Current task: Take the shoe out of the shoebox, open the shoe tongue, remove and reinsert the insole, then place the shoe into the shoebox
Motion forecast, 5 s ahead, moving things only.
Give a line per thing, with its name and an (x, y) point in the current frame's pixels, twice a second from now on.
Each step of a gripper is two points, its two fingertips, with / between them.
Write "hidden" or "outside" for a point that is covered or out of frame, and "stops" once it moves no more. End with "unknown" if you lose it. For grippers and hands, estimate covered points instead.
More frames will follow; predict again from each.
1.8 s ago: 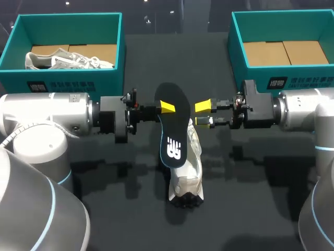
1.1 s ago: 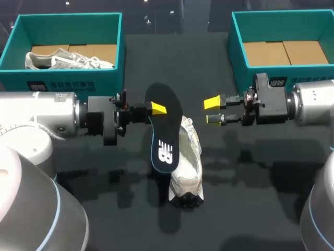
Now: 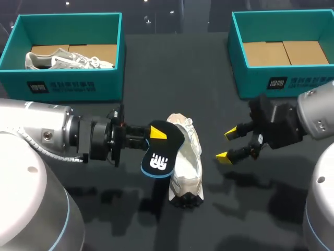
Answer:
black insole with blue edge: (163, 149) (169, 152) (166, 162) (166, 178) (166, 186) (167, 187) (171, 178) (177, 169) (182, 168) (185, 167) (188, 163)
robot's left gripper: (165, 139)/(165, 141) (169, 143)/(169, 145) (169, 153)/(169, 155) (169, 170)/(168, 172) (171, 179)/(170, 181) (171, 178)/(171, 180) (174, 173)/(174, 175) (179, 169)/(179, 171) (187, 168)/(186, 170) (190, 171)/(190, 173) (190, 167)/(191, 169)
robot's right gripper: (219, 159)/(226, 140) (211, 166)/(220, 143) (212, 180)/(217, 153) (210, 188)/(211, 160) (206, 189)/(207, 162) stops

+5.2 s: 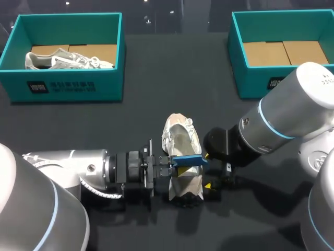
robot's left gripper: (191, 166)/(191, 168) (189, 166)/(189, 168) (187, 168)/(187, 170) (184, 165)/(184, 167) (185, 165)/(185, 166) (187, 161)/(187, 170) (192, 164)/(192, 173) (190, 167)/(190, 169) (188, 164)/(188, 166) (192, 160)/(192, 174) (196, 164)/(195, 176)

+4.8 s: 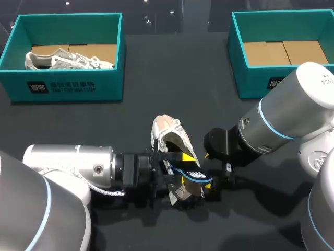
black insole with blue edge: (185, 162) (183, 159) (182, 159) (181, 158) (178, 156) (178, 156) stops
robot's left gripper: (195, 162)/(194, 176) (194, 169)/(194, 171) (188, 167)/(188, 169) (192, 163)/(192, 172) (186, 167)/(186, 169) (187, 164)/(187, 168) (190, 168)/(190, 174) (190, 167)/(190, 169) (191, 163)/(190, 176) (185, 166)/(182, 179) (170, 171)/(164, 184)
robot's right gripper: (208, 189)/(208, 162) (208, 189)/(208, 162) (208, 189)/(208, 162) (208, 189)/(208, 162) (208, 189)/(208, 162) (208, 189)/(208, 162) (208, 189)/(208, 162) (208, 189)/(208, 162) (208, 189)/(208, 162) (218, 185)/(218, 158) (240, 177)/(240, 150)

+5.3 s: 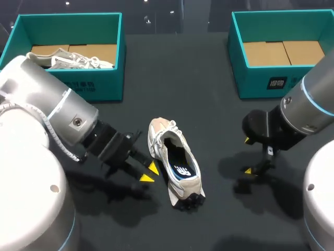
robot's left gripper: (158, 175)/(153, 182) (144, 171)/(143, 171) (143, 163)/(143, 163) (157, 158)/(157, 158) (166, 161)/(166, 161) (170, 167)/(170, 167) (175, 174)/(174, 174) (181, 176)/(181, 176) (182, 182)/(182, 182) (184, 182)/(184, 182) (186, 184)/(186, 184)
robot's right gripper: (248, 174)/(247, 147) (250, 174)/(250, 147) (275, 167)/(273, 141) (282, 168)/(280, 142) stops

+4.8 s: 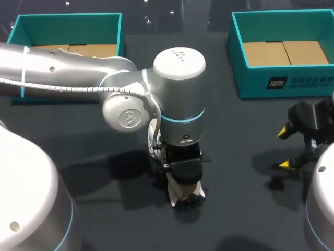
robot's left gripper: (184, 188)/(184, 188) (188, 178)/(188, 178) (184, 182)/(184, 182) (179, 172)/(179, 172) (178, 165)/(178, 165) (182, 161)/(172, 164) (189, 157)/(163, 164) (184, 153)/(161, 160) (180, 146)/(160, 153) (175, 136)/(157, 142) (166, 121)/(157, 124)

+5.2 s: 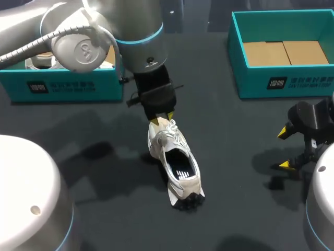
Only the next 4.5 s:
robot's left gripper: (166, 120)/(157, 124) (176, 140)/(167, 143) (181, 150)/(173, 153) (180, 152)/(172, 155) (189, 156)/(176, 162) (189, 145)/(161, 160) (190, 138)/(170, 161) (185, 144)/(180, 173) (181, 150)/(191, 177) (186, 164)/(195, 190)

